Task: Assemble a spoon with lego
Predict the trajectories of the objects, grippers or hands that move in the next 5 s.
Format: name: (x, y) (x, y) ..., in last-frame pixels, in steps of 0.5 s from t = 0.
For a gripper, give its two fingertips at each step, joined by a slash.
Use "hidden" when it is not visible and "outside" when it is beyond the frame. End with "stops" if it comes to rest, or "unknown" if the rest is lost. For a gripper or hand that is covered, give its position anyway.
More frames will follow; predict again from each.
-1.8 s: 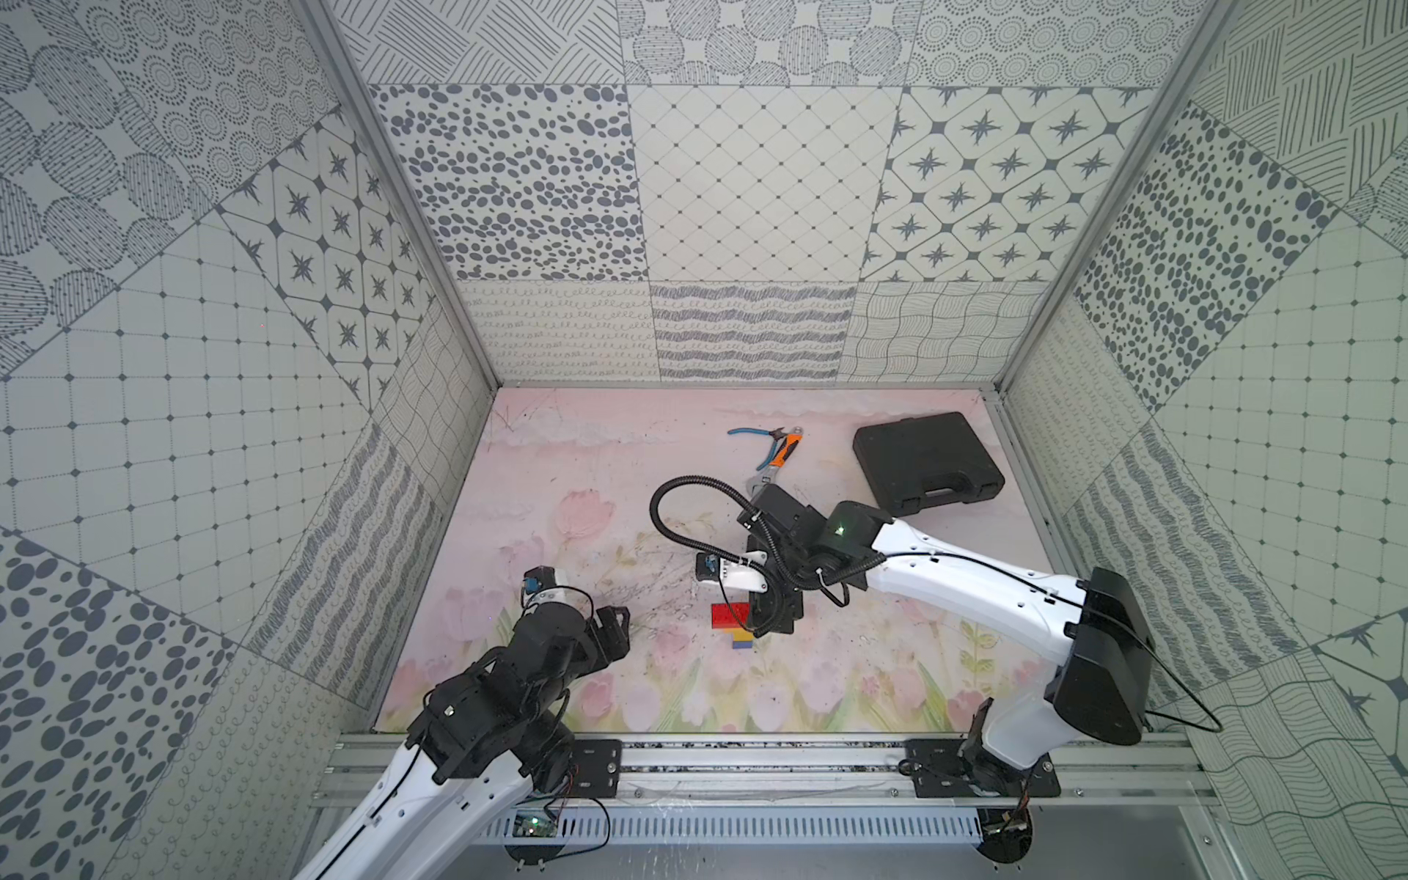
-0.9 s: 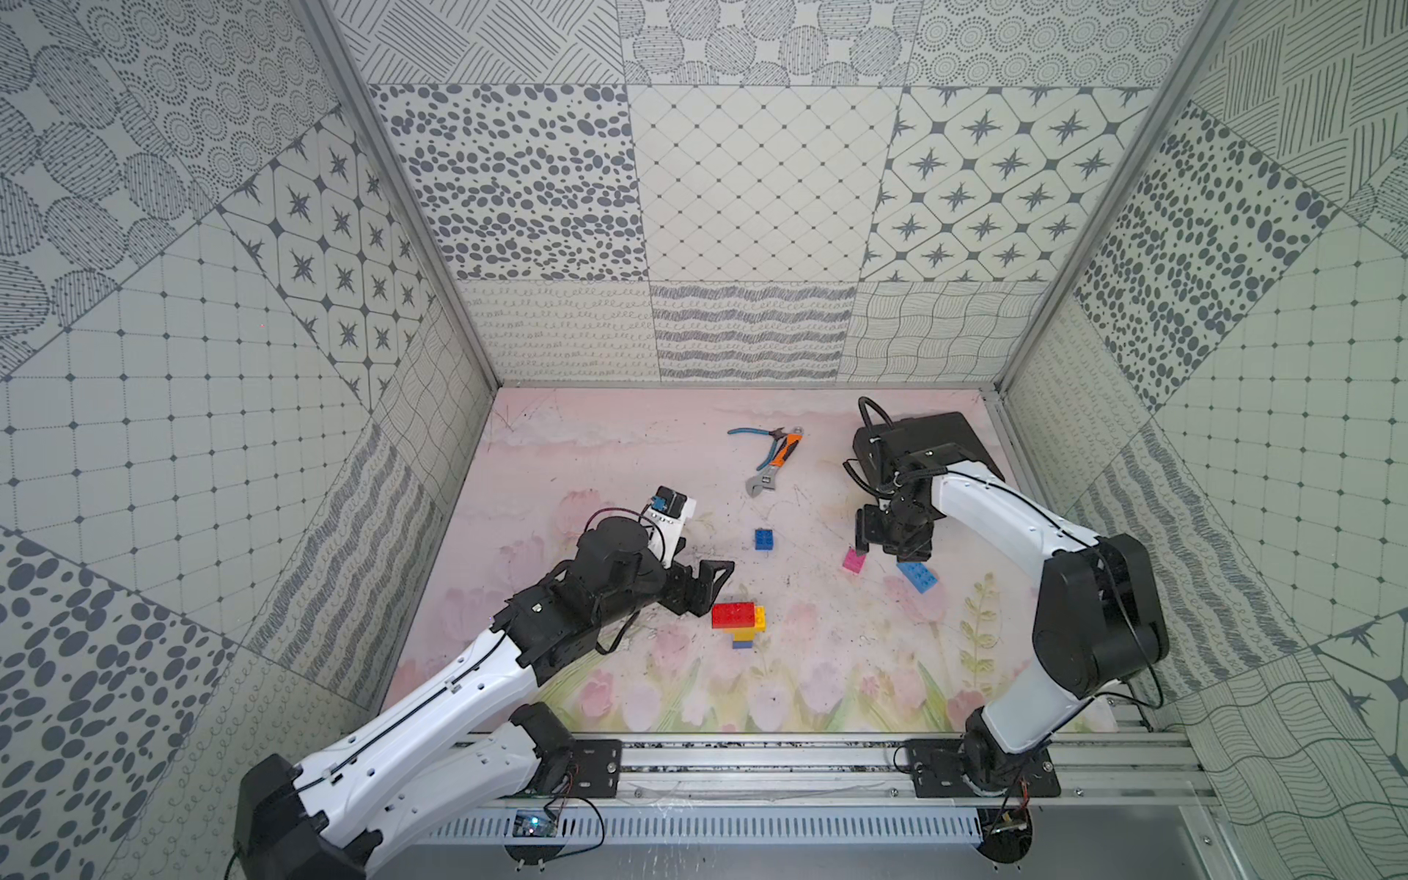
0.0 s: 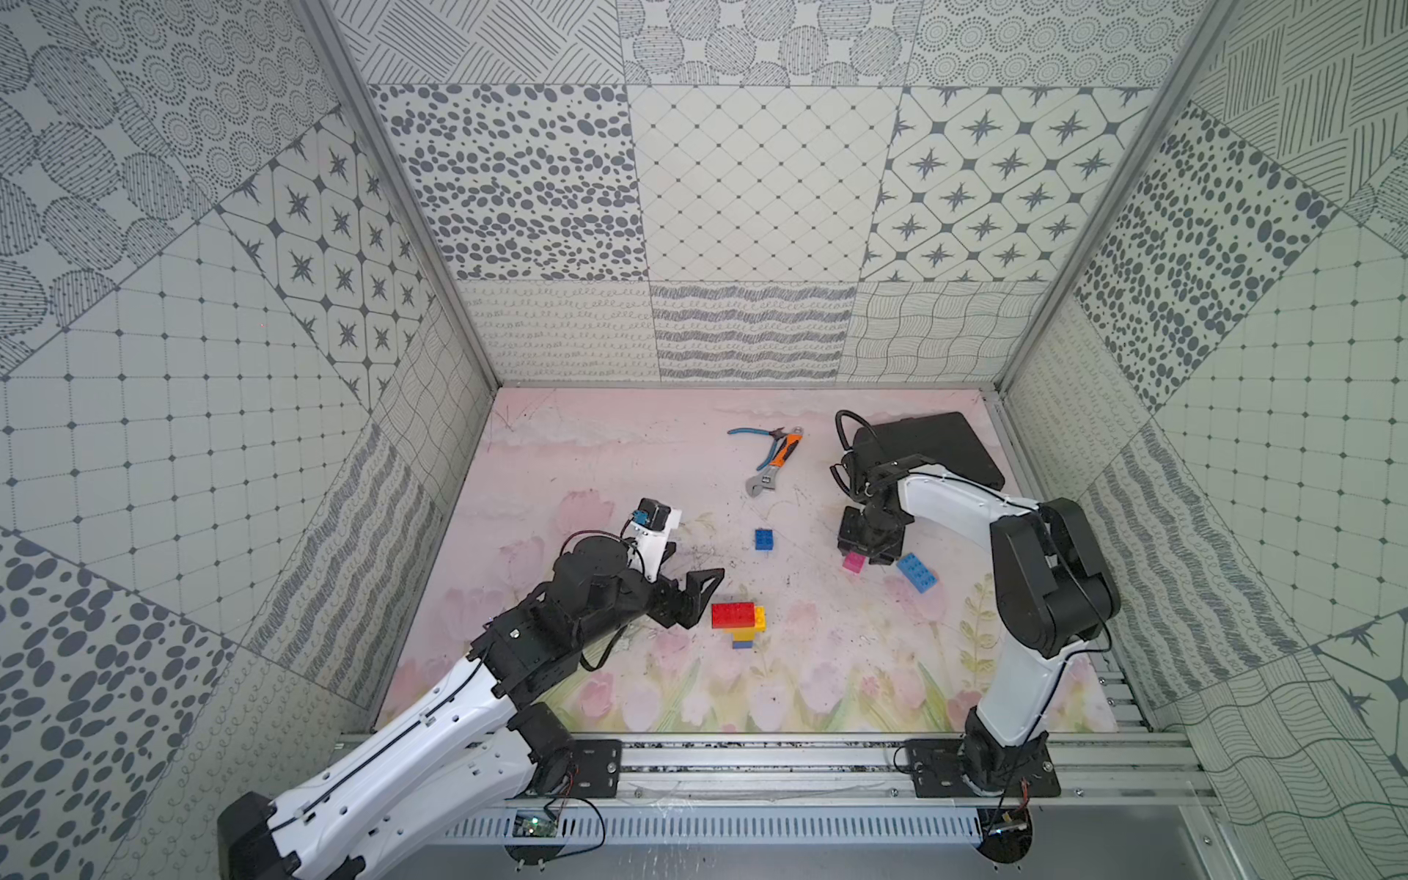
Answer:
robot's left gripper: (676, 547)/(722, 573) (671, 549)/(717, 574) (668, 551)/(715, 576) (678, 562)/(719, 582) (677, 589)/(715, 602) (686, 600)/(719, 612) stops
robot's right gripper: (845, 552)/(869, 561) (846, 555)/(864, 561) (846, 554)/(863, 556) (794, 559)/(804, 545) (775, 595)/(779, 576) (768, 612)/(770, 593) (763, 621)/(764, 601) stops

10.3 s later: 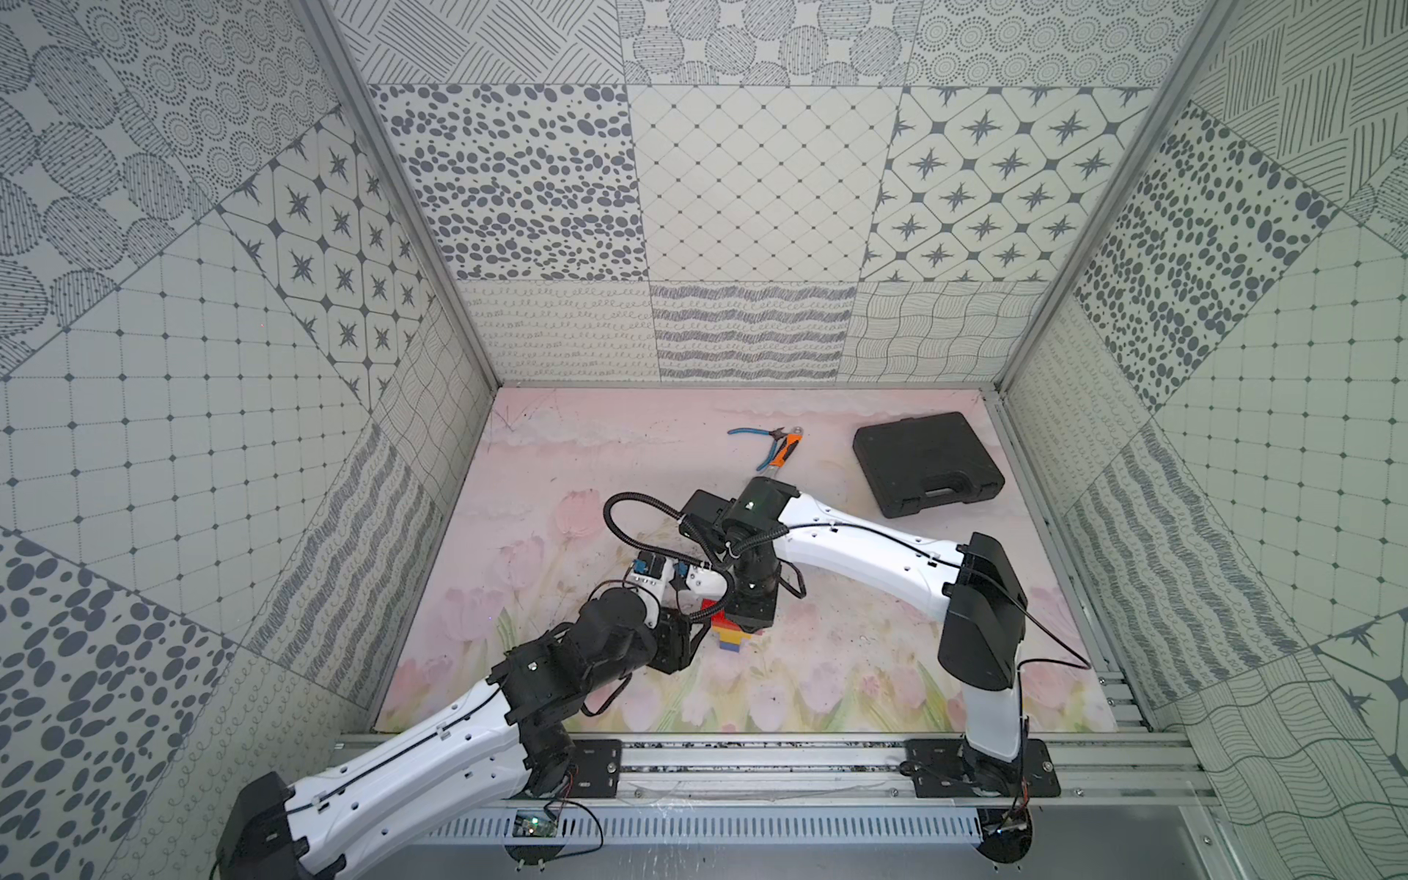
robot's right gripper: (747, 632)/(750, 611) (742, 631)/(749, 598) (728, 590)/(734, 570) (749, 591)/(749, 590) (882, 543)/(893, 542) (909, 542)/(941, 548) (888, 556)/(919, 559) (885, 580)/(922, 582) (876, 587)/(912, 589) (881, 584)/(922, 588) (922, 585)/(934, 590)

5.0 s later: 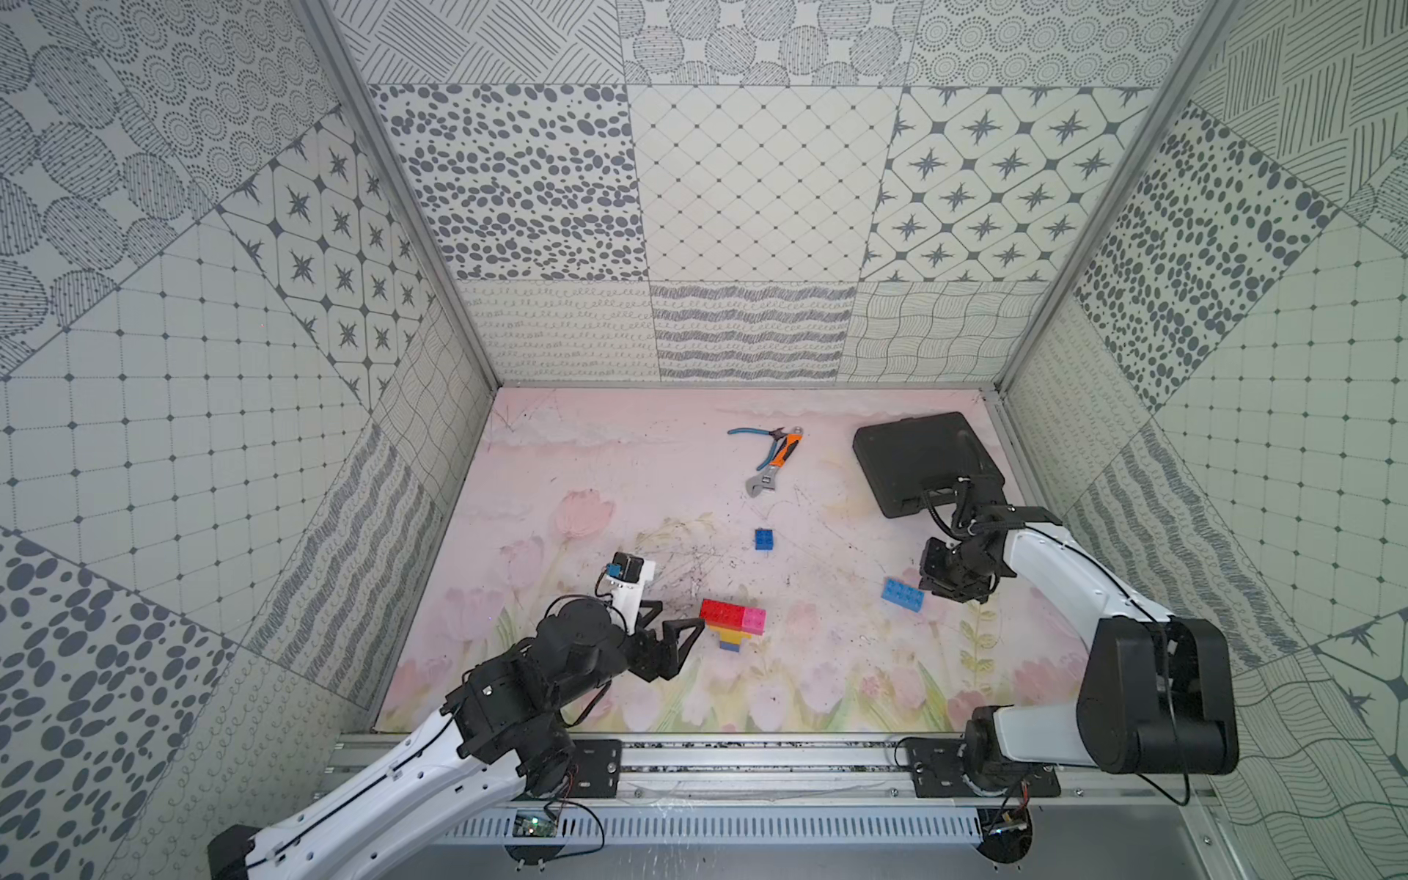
long light blue lego brick: (902, 594) (902, 594) (889, 605) (889, 605) (889, 605) (893, 607) (889, 607) (877, 591) (848, 583) (784, 590) (738, 598)
robot's left gripper: (663, 606)/(702, 623) (661, 608)/(700, 625) (662, 609)/(702, 626) (660, 607)/(700, 625) (657, 609)/(697, 627) (656, 610)/(696, 628) (656, 611)/(697, 629) (656, 611)/(697, 629) (660, 611)/(701, 624) (656, 609)/(691, 616) (637, 623)/(663, 623)
robot's right gripper: (922, 585)/(934, 590) (921, 576)/(924, 578) (901, 599)/(908, 604) (881, 591)/(914, 601) (874, 598)/(907, 602) (882, 602)/(901, 603) (878, 607)/(901, 607) (879, 609)/(897, 609) (829, 552)/(846, 547) (758, 584)/(768, 568) (732, 604)/(739, 586)

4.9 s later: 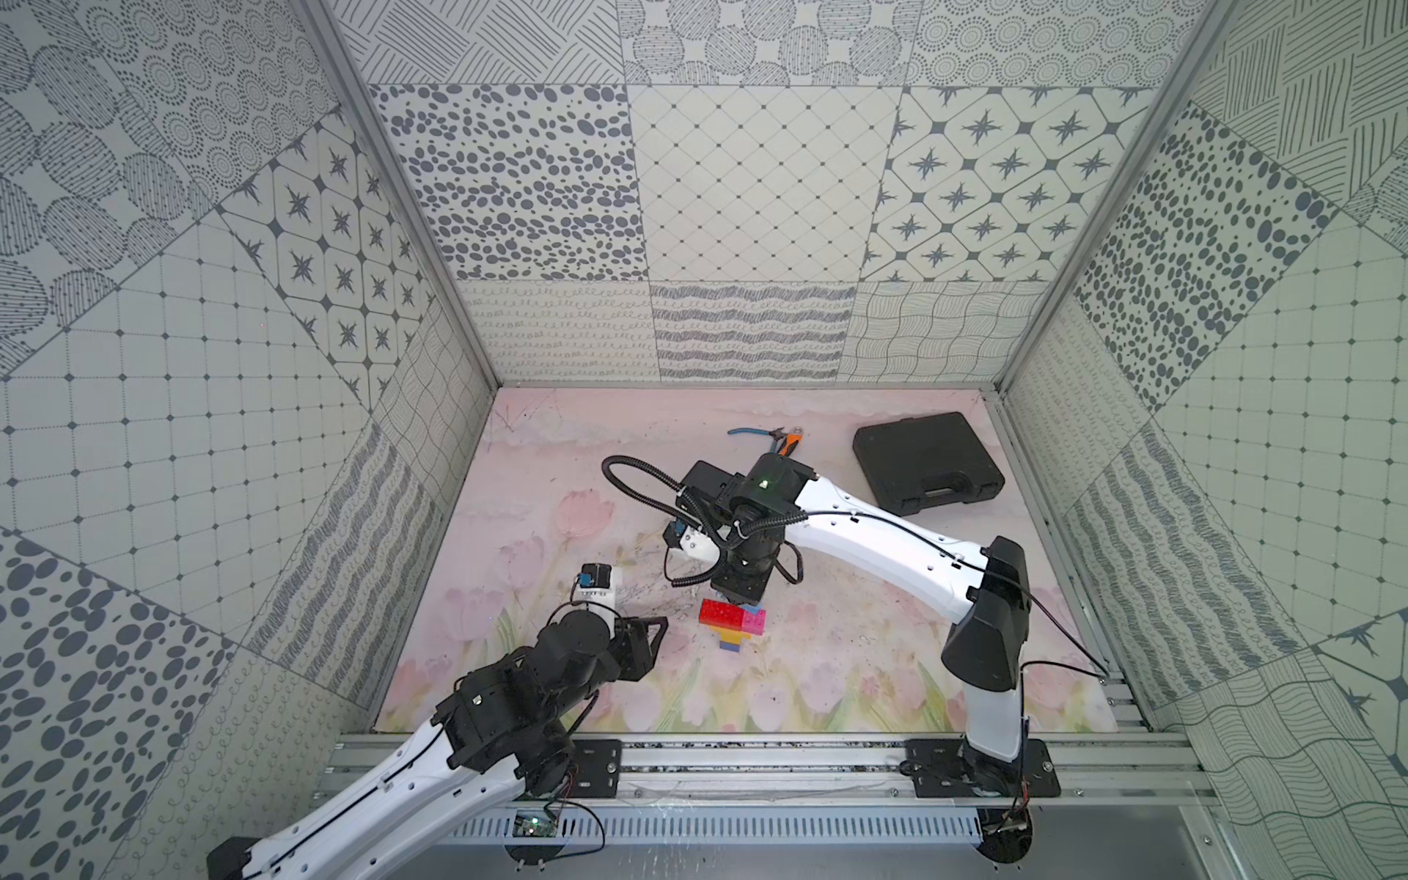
robot's left gripper: (639, 621)/(666, 622) (628, 633)/(654, 631) (623, 634)/(649, 633) stops
robot's right gripper: (733, 602)/(740, 584) (730, 612)/(736, 594) (729, 615)/(735, 597) (729, 617)/(735, 599) (729, 618)/(734, 600) (728, 623)/(731, 604) stops

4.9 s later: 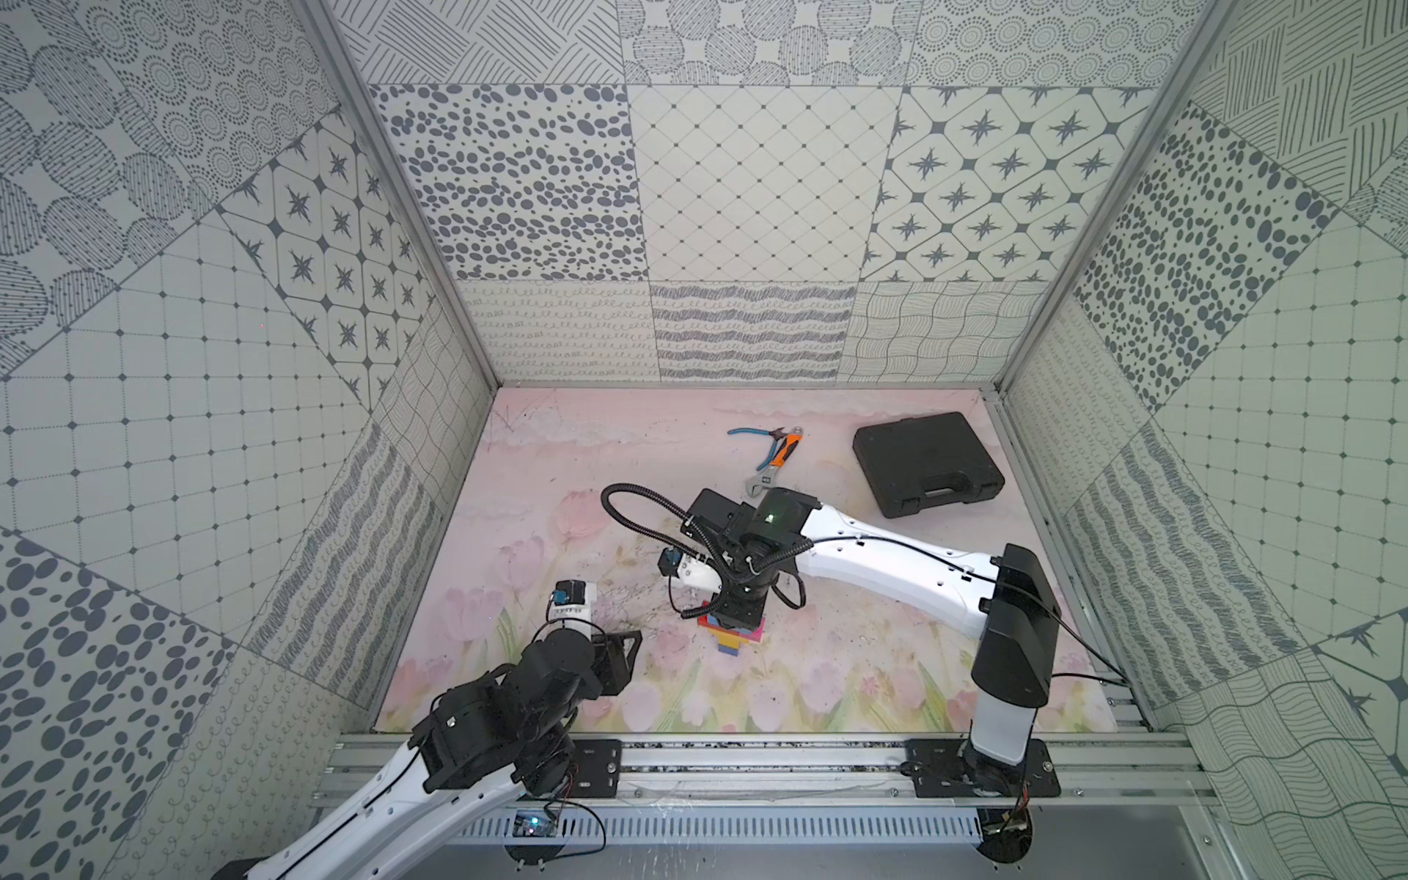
robot's left gripper: (614, 638)/(640, 636) (613, 638)/(640, 636) (612, 634)/(650, 633) (620, 626)/(662, 625) (695, 602)/(698, 603) (756, 616)/(758, 617) (743, 610)/(744, 611) (731, 610)/(732, 610) stops
robot's right gripper: (725, 629)/(730, 611) (719, 626)/(725, 608) (724, 631)/(733, 607) (724, 627)/(740, 592) (781, 551)/(788, 544) (795, 567)/(803, 563) stops

